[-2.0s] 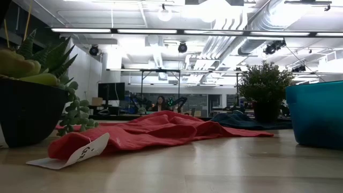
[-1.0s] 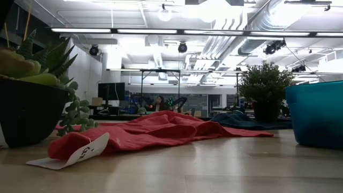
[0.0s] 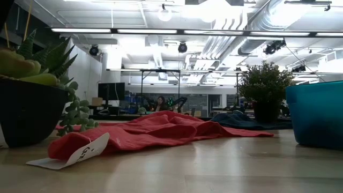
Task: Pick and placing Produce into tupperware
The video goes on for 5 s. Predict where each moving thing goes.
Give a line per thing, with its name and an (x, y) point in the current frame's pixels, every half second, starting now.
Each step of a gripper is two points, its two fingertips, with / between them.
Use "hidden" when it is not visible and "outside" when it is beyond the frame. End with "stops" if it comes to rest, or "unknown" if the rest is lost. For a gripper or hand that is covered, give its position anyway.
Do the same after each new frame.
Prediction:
robot's right gripper: outside outside outside outside outside outside outside (320, 5)/(320, 5) outside outside outside

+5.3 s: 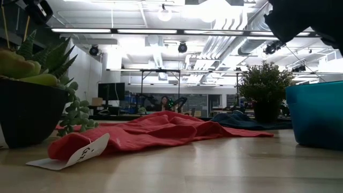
robot's right gripper: outside outside (339, 51)/(342, 58) outside outside outside outside outside outside (288, 0)/(278, 8) (295, 10)/(284, 18)

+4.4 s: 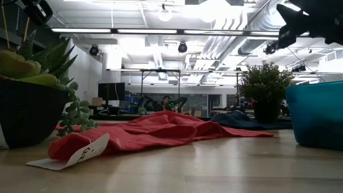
robot's left gripper: outside outside outside outside outside outside outside outside outside (68, 5)/outside (73, 20)/(62, 11)
robot's right gripper: outside/(276, 7) (294, 8)/(284, 16) (287, 29)/(279, 35) (283, 38)/(276, 44) stops

